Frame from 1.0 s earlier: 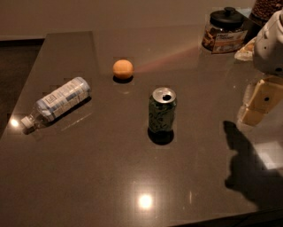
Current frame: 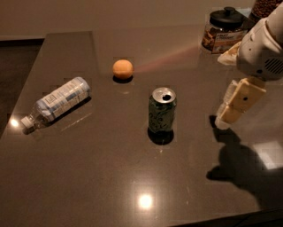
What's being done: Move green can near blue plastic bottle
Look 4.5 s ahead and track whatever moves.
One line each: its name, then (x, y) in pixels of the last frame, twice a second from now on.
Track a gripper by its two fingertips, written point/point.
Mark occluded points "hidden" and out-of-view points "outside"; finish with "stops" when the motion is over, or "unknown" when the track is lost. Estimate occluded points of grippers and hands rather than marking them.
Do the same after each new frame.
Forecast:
green can: (162, 112) (162, 112) (162, 112) (161, 111) (160, 108) (143, 100) (127, 93) (111, 89) (97, 93) (91, 95)
robot gripper: (220, 126)/(218, 60) (190, 127)/(192, 69) (174, 129)/(177, 74) (166, 123)/(169, 78) (158, 110)/(158, 90) (142, 103)/(141, 83) (125, 95)/(124, 76) (109, 91)/(108, 72) (94, 94)/(93, 76) (87, 96)/(86, 78)

